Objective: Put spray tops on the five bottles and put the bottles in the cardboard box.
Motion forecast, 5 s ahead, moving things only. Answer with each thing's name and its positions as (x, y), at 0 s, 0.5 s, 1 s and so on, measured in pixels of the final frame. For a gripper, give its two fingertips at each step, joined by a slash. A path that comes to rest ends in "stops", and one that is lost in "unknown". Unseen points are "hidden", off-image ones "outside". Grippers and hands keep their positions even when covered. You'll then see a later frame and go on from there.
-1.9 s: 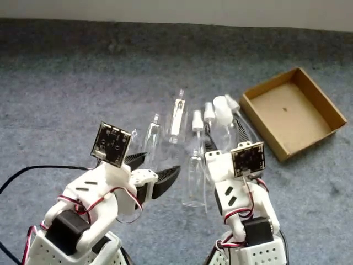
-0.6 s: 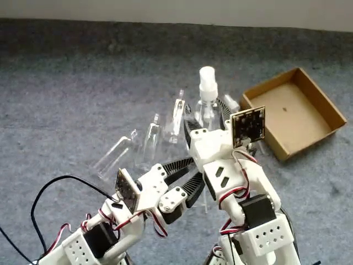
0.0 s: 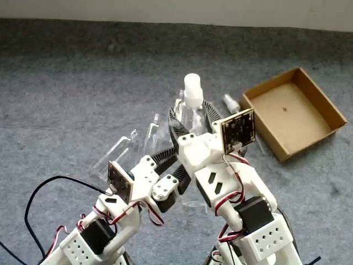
clear bottle with white spray top: (194, 110) (194, 117) (213, 113) (262, 98) (292, 85) (294, 77) (296, 69) (299, 68) (301, 70) (302, 71) hidden
left gripper: (178, 147)/(186, 161) (172, 139)/(180, 149) (172, 132)/(178, 137) (173, 132)/(179, 135) (171, 132)/(177, 135) (166, 130)/(172, 133) (161, 128)/(167, 130) stops
right gripper: (171, 108)/(204, 100) (172, 107)/(204, 99) (193, 101)/(225, 96) (244, 88)/(275, 89) (276, 77)/(305, 81) (281, 70)/(306, 74) (286, 62)/(307, 67) (289, 61)/(311, 67) (289, 66)/(312, 71) (290, 69)/(314, 74) (294, 70)/(320, 78)

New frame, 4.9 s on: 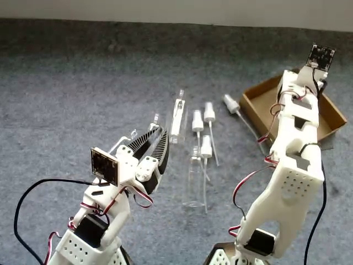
left gripper: (160, 127)/(166, 130) (160, 127)/(166, 130) (160, 127)/(166, 130) (154, 125)/(161, 127) (148, 123)/(156, 125) (147, 122)/(155, 124) (147, 121)/(155, 124) (124, 123)/(132, 126) (95, 136)/(104, 138) (79, 149)/(88, 150) (77, 152)/(86, 153)
right gripper: (294, 70)/(320, 77) (294, 70)/(320, 79) (295, 71)/(323, 79) (291, 71)/(323, 80) (274, 68)/(310, 75) (256, 66)/(296, 72) (243, 66)/(287, 72) (226, 101)/(266, 100) (209, 128)/(244, 121) (194, 148)/(225, 139) (186, 165)/(214, 158)

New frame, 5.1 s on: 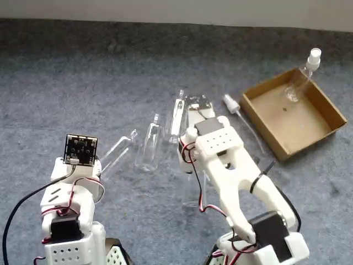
clear plastic bottle: (195, 179) (199, 178) (200, 176) (223, 158) (245, 173) hidden (246, 183) (246, 181) (245, 179) stops
right gripper: (185, 168)/(212, 162) (186, 171)/(208, 167) (186, 170)/(209, 165) (210, 159)/(238, 152) (232, 171)/(259, 165) (231, 185)/(255, 179) (231, 182)/(255, 177) (231, 178)/(255, 173) (231, 178)/(254, 173) (233, 174)/(257, 170) (233, 174)/(257, 170)

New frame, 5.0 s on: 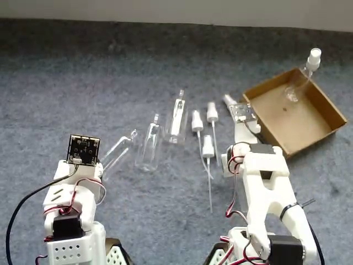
clear plastic bottle: (247, 178) (247, 179) (246, 180) hidden hidden (235, 153) (234, 155) (244, 150) (263, 151) stops
left gripper: (80, 152)/(89, 153) (80, 152)/(89, 153) (80, 152)/(89, 153) (80, 152)/(89, 153) (80, 152)/(89, 153) (80, 152)/(90, 153) (74, 149)/(93, 153) (76, 139)/(96, 147) (86, 137)/(105, 147) (121, 130)/(138, 138) (156, 122)/(171, 130)
right gripper: (233, 174)/(257, 170) (233, 175)/(256, 171) (231, 173)/(255, 168) (228, 160)/(255, 156) (226, 147)/(254, 143) (221, 142)/(250, 139) (218, 147)/(248, 143) (228, 140)/(259, 141) (250, 140)/(279, 146) stops

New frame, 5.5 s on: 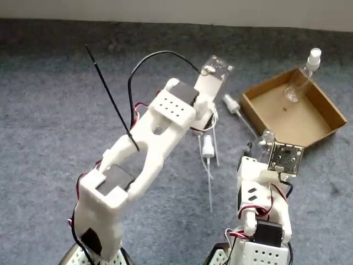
clear plastic bottle: (263, 152) (261, 151) (261, 151) (261, 151) (261, 151) (261, 151) (254, 150) (234, 145) (211, 136) (206, 135) (205, 137)
white spray top with tube: (199, 134) (199, 134) (195, 135) (193, 135) (191, 135) (190, 133) (189, 123) (179, 102) (156, 87) (167, 84) (192, 63)
clear bottle with white strip: hidden (178, 119) hidden hidden hidden hidden hidden (170, 118) (170, 118) (170, 118) hidden
left gripper: (190, 115)/(204, 121) (189, 118)/(204, 120) (191, 120)/(202, 122) (192, 122)/(201, 124) (191, 122)/(200, 124) (191, 120)/(199, 123) (189, 107)/(198, 109) (175, 84)/(187, 87) (149, 75)/(167, 77) (158, 72)/(179, 77) (180, 46)/(203, 53)
right gripper: (250, 143)/(279, 148) (249, 141)/(277, 147) (249, 141)/(277, 147) (249, 141)/(277, 147) (249, 141)/(277, 147) (249, 141)/(277, 147) (241, 141)/(270, 145) (218, 135)/(247, 134) (193, 124)/(220, 116) (187, 122)/(214, 112) (186, 127)/(213, 116)

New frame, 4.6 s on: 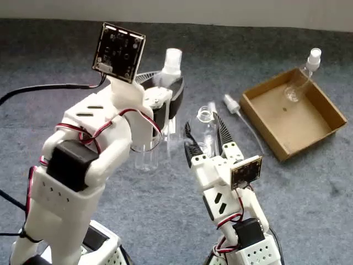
clear plastic bottle: (206, 135) (204, 138) (204, 139) (204, 139) (204, 139) (204, 139) (204, 139) (208, 141) stops
white spray top with tube: (170, 84) (197, 58) (199, 62) (201, 75) (203, 94) (204, 111) (203, 116) (206, 127) stops
left gripper: (162, 71)/(183, 77) (184, 40)/(208, 47) (187, 45)/(210, 52) (191, 59)/(212, 68) (194, 82)/(213, 91) (195, 101)/(213, 110) (193, 107)/(211, 115) (197, 118)/(215, 127) stops
right gripper: (187, 122)/(213, 112) (185, 129)/(213, 118) (186, 129)/(213, 119) (186, 130)/(213, 119) (186, 130)/(213, 119) (186, 130)/(213, 120) (187, 130)/(213, 120) (192, 129)/(217, 119) (193, 129)/(218, 118) stops

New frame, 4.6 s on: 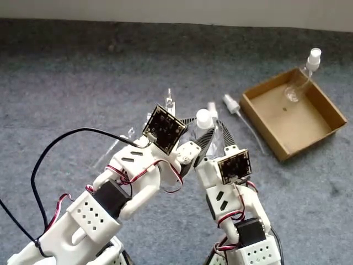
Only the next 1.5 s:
white spray top with tube: (206, 128) (208, 126) (211, 125) (213, 123)
left gripper: (197, 118)/(215, 128) (200, 117)/(217, 126) (203, 116)/(220, 125) (205, 116)/(222, 124)

